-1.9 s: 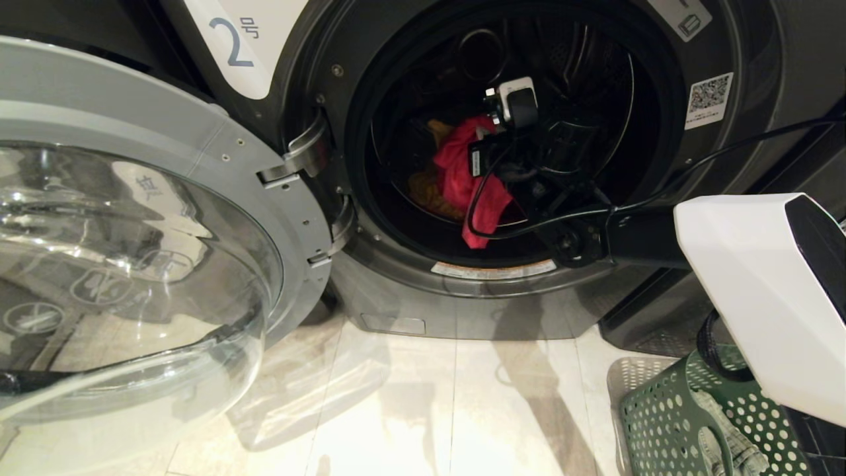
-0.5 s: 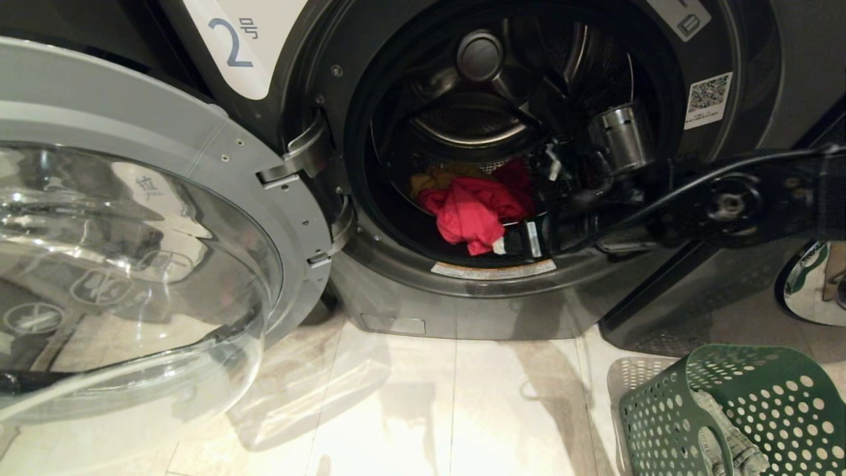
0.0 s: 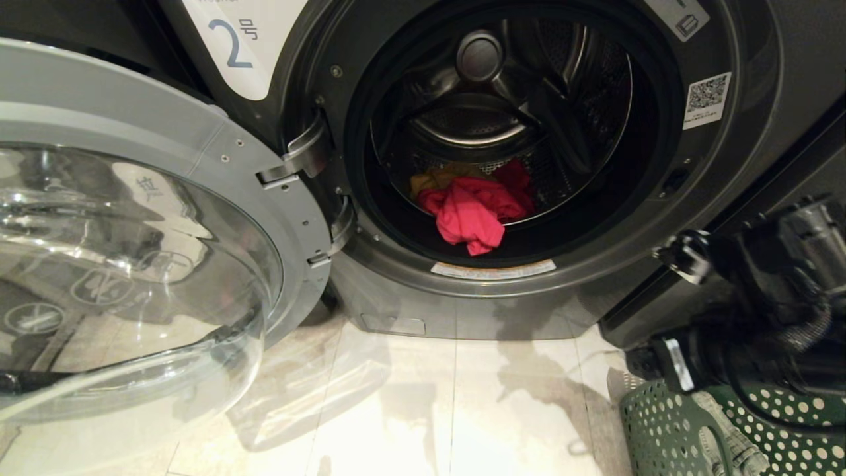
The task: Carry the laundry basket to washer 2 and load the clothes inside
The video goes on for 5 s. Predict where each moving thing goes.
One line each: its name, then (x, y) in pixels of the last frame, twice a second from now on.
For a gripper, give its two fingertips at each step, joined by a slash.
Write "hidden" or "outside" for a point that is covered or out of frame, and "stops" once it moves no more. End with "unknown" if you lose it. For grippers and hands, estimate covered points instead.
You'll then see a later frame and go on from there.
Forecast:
robot's right gripper: (608, 348)/(682, 328) (785, 379)/outside (795, 379)/outside (752, 401)/(829, 429) (757, 446)/(832, 470) (736, 453)/(802, 471) (711, 449)/(767, 455) (705, 434)/(757, 435) (704, 458)/(757, 461) (709, 466)/(736, 469) (731, 464)/(736, 464)

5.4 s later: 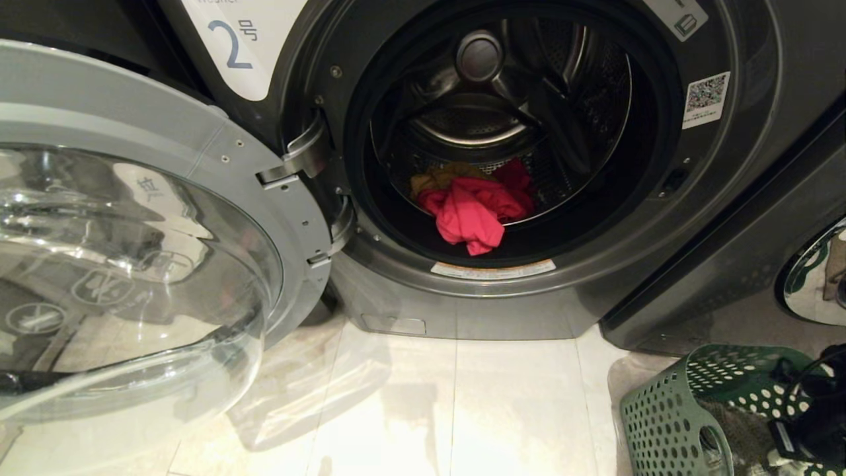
faded denim shorts: (743, 447) (712, 418) (680, 389) (626, 353) (556, 312) (508, 279) (487, 255) (474, 238) stops
robot's right gripper: (776, 461)/(781, 462) outside outside (800, 228)/(800, 223) (606, 189)/(608, 186) (551, 205)/(554, 202) (497, 157)/(501, 154) (491, 96)/(495, 94) (502, 84)/(507, 82) (494, 138)/(503, 133) (483, 141)/(518, 122)

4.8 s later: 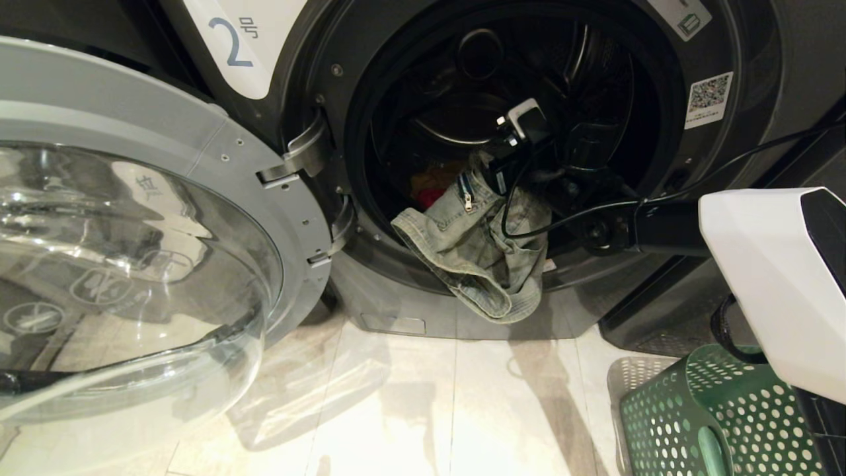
faded denim shorts: (477, 239) (477, 228) (479, 223) (480, 220) (481, 218) (481, 218) (481, 218) (481, 218) (495, 221) (537, 230) (580, 243)
robot's right gripper: (486, 146)/(512, 132) (486, 112)/(533, 90) (483, 124)/(535, 100) (486, 164)/(535, 137) (496, 147)/(549, 120) (496, 186)/(542, 162) (521, 241)/(522, 240) (527, 251)/(529, 250) (540, 229)/(542, 228) (542, 229)/(544, 228) (582, 221)/(584, 220)

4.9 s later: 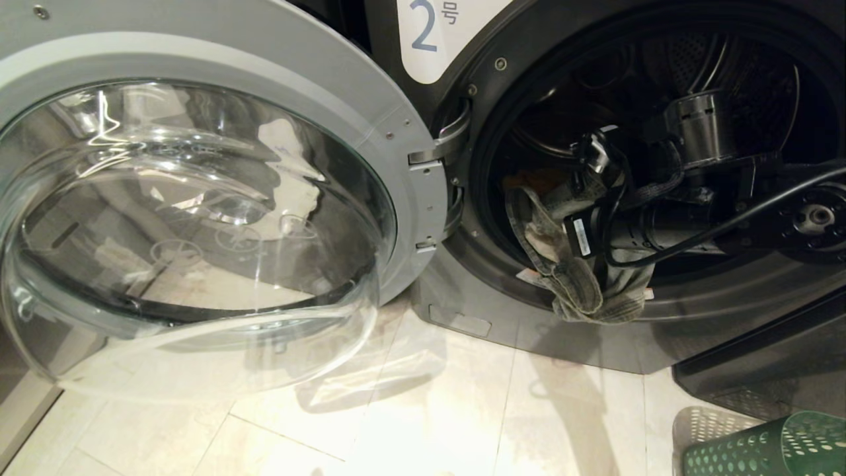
robot's right gripper: (568, 221)/(570, 220) (578, 242)/(580, 241) (571, 231)/(573, 230) (593, 220)/(595, 219) (615, 177)/(617, 177) (621, 188)/(623, 187) (657, 261)/(659, 261) (668, 285)/(671, 285) (653, 304)/(683, 287) (611, 307)/(644, 268) (567, 290)/(604, 251)

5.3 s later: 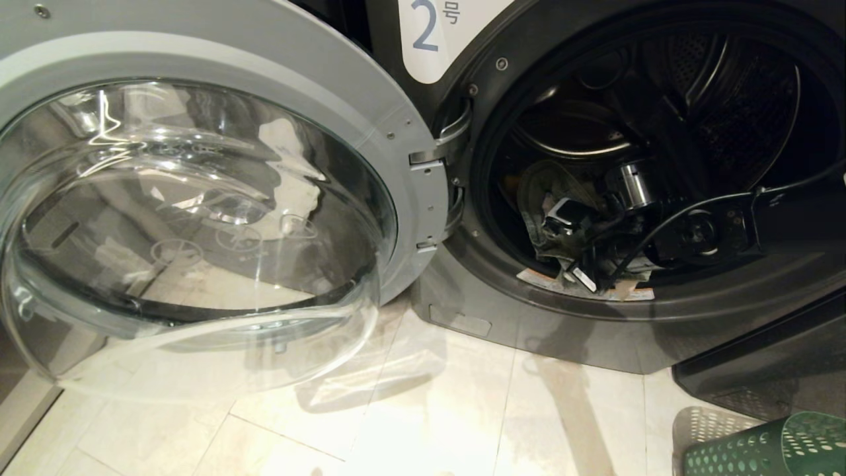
red garment: hidden hidden (553, 212) (546, 198) stops
faded denim shorts: (587, 229) (589, 215) (590, 199) (592, 182) (593, 177) (582, 191) stops
robot's right gripper: (569, 269)/(591, 247) (592, 230)/(595, 227) (592, 205)/(596, 203) (588, 173)/(592, 172) (588, 152)/(607, 152) (558, 185)/(599, 184) (543, 200)/(593, 199) (562, 187)/(610, 188) (641, 231)/(644, 231) (793, 319)/(797, 319) outside

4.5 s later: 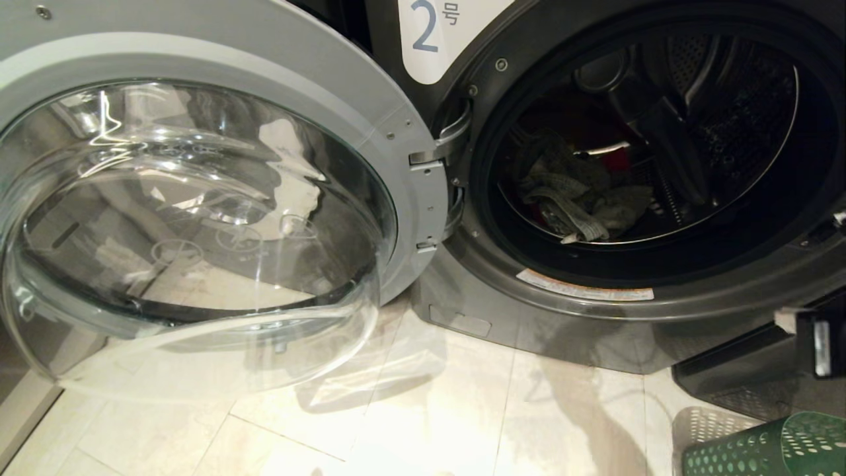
red garment: (550, 201) (550, 201) (550, 201) (550, 201) (550, 201) (550, 201) (550, 201) (546, 202) (482, 210) (419, 218) (415, 212)
faded denim shorts: (579, 194) (579, 194) (579, 194) (579, 194) (579, 194) (579, 194) (579, 194) (574, 195) (502, 208) (430, 220) (426, 214)
robot's right gripper: (783, 309)/(787, 309) outside outside outside stops

